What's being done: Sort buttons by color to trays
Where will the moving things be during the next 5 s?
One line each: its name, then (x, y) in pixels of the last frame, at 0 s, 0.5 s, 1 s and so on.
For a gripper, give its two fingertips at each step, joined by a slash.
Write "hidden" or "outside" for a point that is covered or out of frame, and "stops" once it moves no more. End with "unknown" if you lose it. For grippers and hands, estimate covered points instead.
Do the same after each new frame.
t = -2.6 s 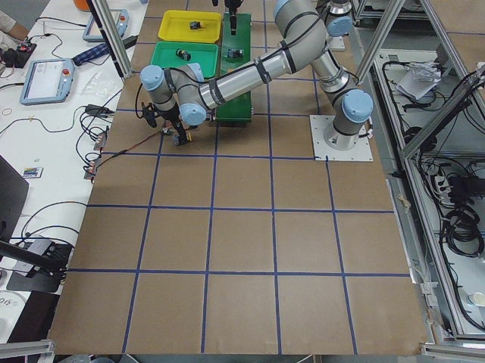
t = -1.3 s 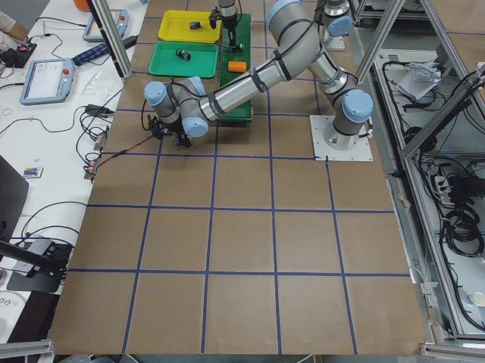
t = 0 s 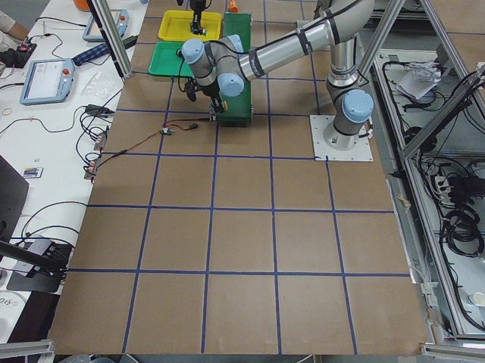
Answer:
yellow-capped push button: (219, 107) (232, 100) (233, 100) (232, 101) (233, 98) (233, 96) (233, 93) (233, 91) (233, 88) (233, 85) (233, 83)
green-capped push button: (199, 31) (195, 49) stops
orange cylinder: hidden (237, 59) (238, 57) (238, 54) (238, 52) (238, 50) (238, 47) (238, 45) (238, 43) (238, 40) (238, 38)
robot's left gripper: (221, 113)/(219, 108) (237, 104)/(236, 99) (234, 103)/(233, 97) (234, 103)/(232, 89) (233, 99)/(231, 83) (234, 77)/(233, 61) (237, 70)/(237, 55) (231, 70)/(231, 55) stops
robot's right gripper: (197, 35)/(198, 31) (194, 40)/(195, 34) (201, 33)/(204, 23) (209, 23)/(212, 12) (210, 20)/(213, 10) (210, 19)/(213, 9) (216, 9)/outside (220, 5)/outside (226, 6)/outside (228, 3)/outside (228, 3)/outside

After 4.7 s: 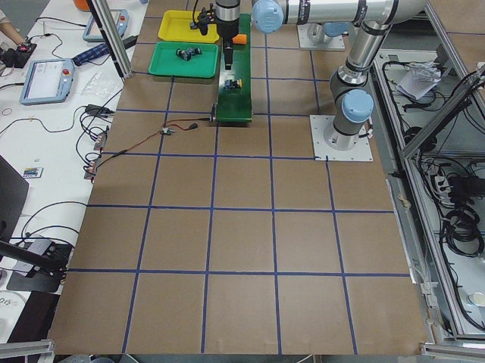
yellow-capped push button: (233, 84) (233, 82) (233, 79) (233, 77) (233, 75) (233, 72) (233, 70) (233, 67) (233, 65) (233, 62) (234, 60)
orange cylinder: (238, 39) (238, 37) (238, 35) (238, 33) (238, 31) (239, 29) (239, 27) (239, 26) hidden hidden hidden
robot's right gripper: (227, 3)/outside (229, 4)/outside (229, 5)/outside (230, 7)/outside (231, 8)/outside (232, 8)/outside (237, 6)/outside (242, 8)/outside (240, 12)/(241, 2) (233, 19)/(234, 8) (232, 30)/(233, 19)

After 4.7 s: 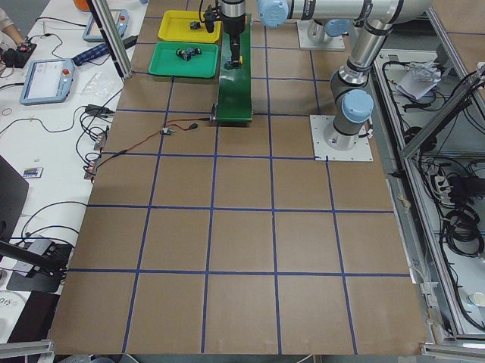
yellow-capped push button: (233, 61) (234, 59) (234, 57) (234, 54) (232, 48) (231, 42) hidden hidden hidden (190, 30) (190, 31)
robot's right gripper: (232, 22)/(233, 11) (232, 35)/(233, 25) (234, 47)/(234, 37) (235, 55)/(235, 45) (235, 57)/(235, 49) (229, 49)/(229, 44) (213, 28)/(214, 24) (195, 21)/(196, 16) (188, 27)/(189, 23) (189, 26)/(190, 20) (190, 22)/(192, 13)

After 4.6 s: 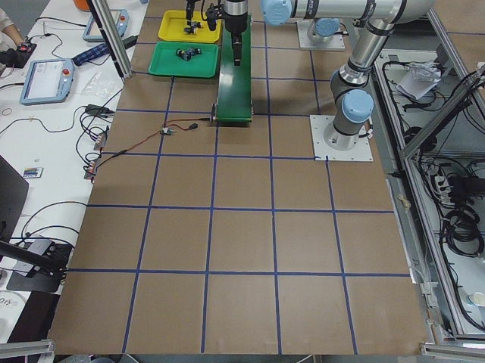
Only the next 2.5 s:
robot's right gripper: (189, 26)/(191, 19) (191, 20)/(194, 11) (205, 9)/(207, 0) outside outside outside

